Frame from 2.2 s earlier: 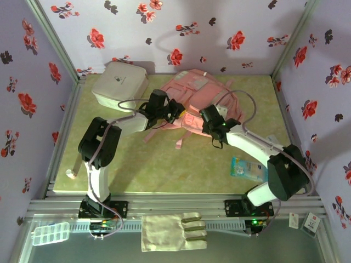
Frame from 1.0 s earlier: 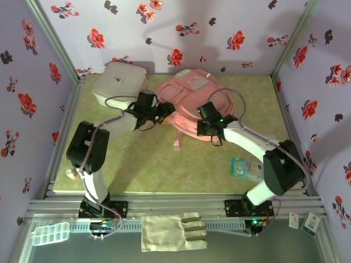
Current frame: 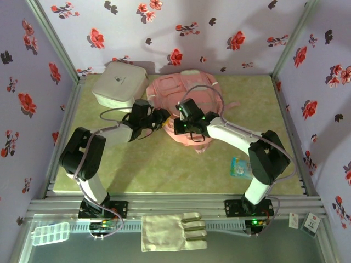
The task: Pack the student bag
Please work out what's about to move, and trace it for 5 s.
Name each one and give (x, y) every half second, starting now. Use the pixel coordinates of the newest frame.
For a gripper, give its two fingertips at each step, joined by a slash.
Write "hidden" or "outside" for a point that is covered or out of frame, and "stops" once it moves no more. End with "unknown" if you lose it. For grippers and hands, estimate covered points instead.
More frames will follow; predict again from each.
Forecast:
pink backpack: (184, 106) (184, 107) (183, 108) (182, 110) (182, 110) (182, 110) (182, 110) (181, 110) (180, 111) (179, 112) (177, 116)
robot's left gripper: (169, 118)/(171, 115) (166, 117)/(167, 117) (153, 120)/(159, 115) (140, 121)/(148, 113) (154, 120)/(157, 115) (156, 116)/(156, 116) (154, 115)/(154, 115) (144, 115)/(151, 111) (164, 109)/(174, 115) (177, 118)/(182, 124) (179, 119)/(179, 120)
robot's right gripper: (176, 127)/(176, 127) (199, 126)/(200, 126) (196, 127)/(196, 127) (168, 127)/(168, 127) (166, 128)/(167, 128) (168, 127)/(168, 127) (199, 126)/(199, 126) (202, 120)/(202, 120) (198, 121)/(198, 121) stops

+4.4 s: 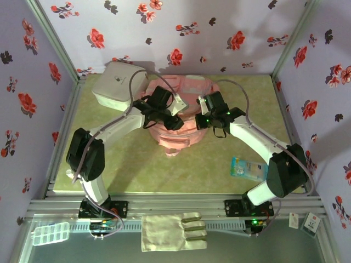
pink backpack: (179, 111) (177, 115) (175, 119) stops
robot's left gripper: (176, 117)/(181, 123) (178, 119)/(179, 121) (172, 127)/(172, 127) (170, 132)/(170, 132) (169, 134)/(169, 134) (169, 135)/(169, 135) (169, 134)/(169, 134) (168, 134)/(168, 134) (165, 126)/(170, 135) (162, 124)/(166, 134) (162, 123)/(163, 124)
robot's right gripper: (198, 120)/(198, 120) (198, 120)/(198, 120) (204, 123)/(205, 123) (208, 116)/(210, 116) (208, 110)/(218, 110) (187, 115)/(198, 116) (183, 120)/(195, 120) (188, 132)/(197, 130) (189, 120)/(199, 120) (188, 119)/(198, 119) (184, 119)/(194, 119)

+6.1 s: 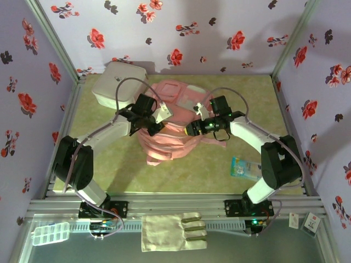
pink backpack: (174, 119) (176, 118) (179, 118) (180, 117) (180, 118) (180, 118) (180, 118) (180, 118) (180, 118) (181, 119) (185, 120)
robot's left gripper: (162, 124)/(162, 125) (162, 124)/(163, 125) (171, 126)/(172, 127) (172, 122)/(176, 126) (160, 111)/(172, 115) (173, 122)/(185, 123) (185, 129)/(195, 130) (186, 131)/(190, 132) (186, 131)/(186, 131) (162, 128)/(162, 128) (184, 131)/(184, 131)
robot's right gripper: (186, 131)/(192, 129) (189, 131)/(190, 131) (191, 135)/(191, 135) (192, 135)/(198, 133) (200, 120)/(210, 123) (197, 116)/(202, 119) (196, 114)/(197, 114) (195, 114)/(196, 115) (198, 114)/(198, 114) (202, 112)/(205, 114) (214, 116)/(219, 123)

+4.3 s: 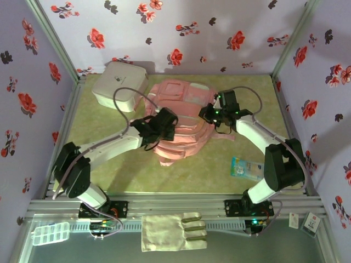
pink backpack: (180, 118) (184, 119) (188, 121) (188, 119) (185, 116) (183, 116) stops
small clear plastic case: hidden hidden (276, 146) (276, 146) hidden hidden (276, 146) (275, 146) (270, 152) (270, 151) (266, 150)
robot's left gripper: (167, 130)/(168, 130) (174, 127)/(175, 127) (186, 133)/(187, 133) (185, 132)/(185, 132) (166, 126)/(167, 126) (154, 121)/(161, 123) (137, 113)/(152, 113) stops
robot's right gripper: (200, 115)/(201, 115) (210, 110)/(215, 116) (214, 119)/(218, 126) (214, 118)/(215, 119) (212, 114)/(212, 115) (227, 109)/(240, 118) (263, 127)/(277, 137) (265, 132)/(279, 144) (253, 135)/(267, 147) (260, 139)/(275, 152) (257, 142)/(271, 155)

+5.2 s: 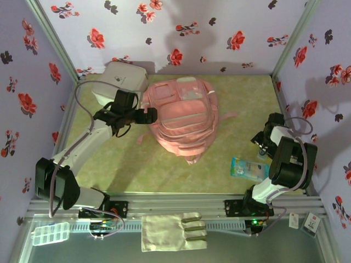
small clear plastic case: (265, 149) (263, 146) (262, 142) (256, 138) (250, 135) (228, 127) (208, 113) hidden hidden hidden hidden
robot's left gripper: (135, 114)/(154, 114) (135, 112)/(154, 114) (170, 114)/(182, 126) (180, 121)/(184, 128) (180, 120)/(181, 120) (184, 107)/(185, 107) (190, 101)/(190, 101) (192, 97)/(192, 97) (193, 100)/(193, 100) (194, 102)/(194, 102) (192, 99)/(198, 102)
robot's right gripper: (257, 144)/(268, 154) (259, 146)/(266, 152) (259, 138)/(265, 144) (252, 132)/(258, 138) (247, 130)/(252, 136) (224, 122)/(229, 127) (205, 107)/(210, 113) (196, 100)/(202, 109) (211, 102)/(216, 108) (209, 106)/(212, 108) (211, 105)/(216, 110)

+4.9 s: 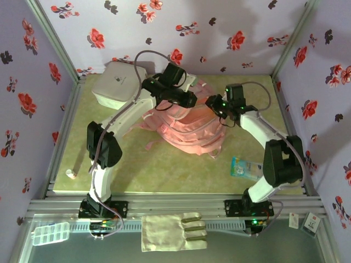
pink backpack: (187, 117) (187, 116) (187, 116) (188, 115) (193, 113) stops
robot's left gripper: (192, 101)/(195, 102) (166, 112)/(176, 110) (165, 120)/(170, 116) (172, 119)/(173, 118) (184, 116)/(184, 116) stops
robot's right gripper: (208, 103)/(211, 106) (222, 119)/(230, 126) (204, 127)/(213, 132) (198, 128)/(208, 132) (189, 131)/(198, 134) (188, 125)/(194, 128) (189, 126)/(193, 128) (194, 127)/(195, 127) (209, 130)/(210, 130) (206, 131)/(210, 131) (216, 128)/(216, 128)

